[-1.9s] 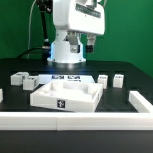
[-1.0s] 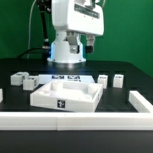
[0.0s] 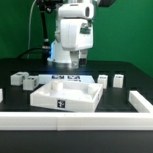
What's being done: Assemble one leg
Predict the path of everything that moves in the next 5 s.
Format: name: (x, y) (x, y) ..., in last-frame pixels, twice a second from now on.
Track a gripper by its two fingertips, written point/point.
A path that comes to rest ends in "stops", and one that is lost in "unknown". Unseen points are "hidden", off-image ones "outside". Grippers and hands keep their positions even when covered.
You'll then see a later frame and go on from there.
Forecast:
white square tabletop: (68, 95) (68, 95) (68, 95) (68, 95) (67, 95) (63, 96) (62, 99) (80, 100) (102, 103) (105, 104) (109, 105)
gripper: (76, 68)/(82, 65) (79, 82)/(83, 79) (81, 91)/(86, 86) (82, 89)/(84, 87) (83, 89)/(83, 88) (78, 89)/(78, 88) (70, 90)/(70, 89) (78, 90)/(78, 89) (100, 94)/(100, 93) (108, 96)/(107, 95) (109, 99)/(105, 92)

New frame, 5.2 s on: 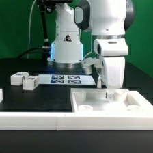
gripper: (110, 99)/(105, 92) (110, 95)/(106, 89) (108, 77)/(107, 73) (105, 77)/(110, 73) (105, 79)/(120, 76) (104, 81)/(123, 79) (109, 77)/(130, 76) (111, 76)/(131, 76) (109, 74)/(129, 74) (110, 72)/(129, 72) (110, 75)/(129, 76)

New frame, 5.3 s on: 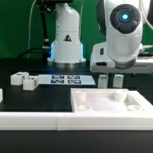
white table leg: (118, 81) (118, 81) (118, 81) (118, 81) (118, 81) (116, 81) (115, 79) (114, 68) (112, 64) (111, 67) (110, 69)
white table leg: (103, 81) (103, 81) (104, 81) (103, 81) (100, 81) (97, 81) stops
gripper: (112, 75)/(131, 76) (113, 75)/(132, 76) (114, 75)/(133, 76) (114, 76)/(133, 77) (112, 80)/(131, 80) (109, 79)/(125, 81) (112, 80)/(121, 80) (111, 68)/(120, 68) (111, 62)/(120, 62) (104, 65)/(114, 65) (104, 65)/(115, 65)

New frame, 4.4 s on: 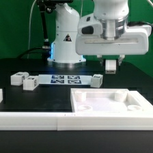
white table leg: (111, 67) (111, 69) (116, 66) (120, 66) (122, 70) (125, 74) (129, 77) (133, 80) (137, 84) (137, 88) (137, 91)
gripper: (106, 65)/(116, 65) (104, 64)/(114, 64) (108, 65)/(118, 64) (115, 60)/(126, 59) (115, 68)/(126, 67) (121, 71)/(133, 70) (121, 72)/(132, 71) (129, 75)/(141, 73) (131, 79)/(143, 77) (131, 82)/(144, 80) (129, 87)/(142, 86)

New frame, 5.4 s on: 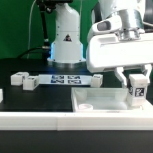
gripper: (130, 87)/(143, 86) (123, 89)/(148, 86) (122, 87)/(149, 84) (124, 84)/(152, 81) (122, 86)/(151, 82) (126, 87)/(150, 82) (130, 86)/(143, 84) (128, 85)/(142, 84) (132, 84)/(144, 86) (131, 84)/(145, 87) (122, 85)/(151, 87)

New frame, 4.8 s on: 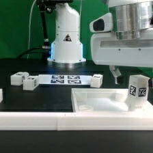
gripper: (124, 84)/(150, 87) (123, 86)/outside (126, 86)/outside (131, 86)/(148, 84) (132, 86)/(145, 85) (131, 86)/(145, 87) (134, 85)/(145, 88) (129, 83)/(152, 89) (127, 82)/outside (123, 86)/(152, 86) (124, 88)/(151, 84)

